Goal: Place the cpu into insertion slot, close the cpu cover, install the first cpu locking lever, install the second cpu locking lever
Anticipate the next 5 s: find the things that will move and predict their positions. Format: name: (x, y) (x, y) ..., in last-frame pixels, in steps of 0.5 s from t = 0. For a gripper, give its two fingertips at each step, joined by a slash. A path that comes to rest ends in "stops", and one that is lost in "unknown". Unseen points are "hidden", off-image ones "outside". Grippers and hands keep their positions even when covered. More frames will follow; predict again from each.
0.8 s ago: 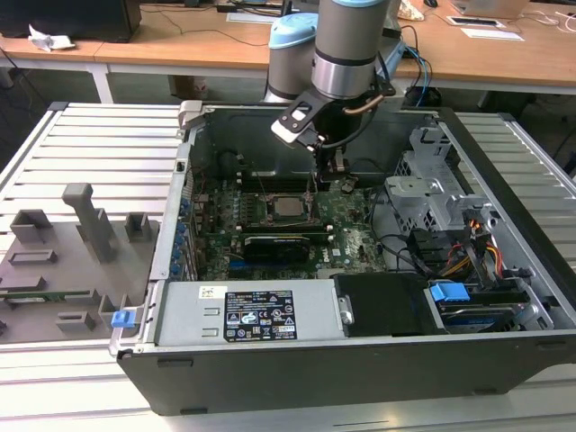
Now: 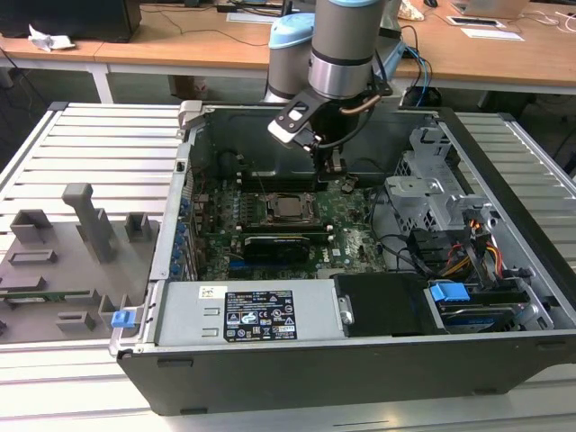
thin metal locking lever: (315, 184) (314, 184) (310, 184) (305, 185) (300, 186) (292, 189) (291, 190) (289, 192) stops
gripper: (319, 192)/(319, 191) (317, 192)/(317, 191) (313, 192)/(313, 192) (309, 194)/(309, 194) (301, 195)/(301, 195) (293, 197)/(293, 197) (291, 200)/(290, 200) (285, 203)/(285, 203) (281, 204)/(281, 204) stops

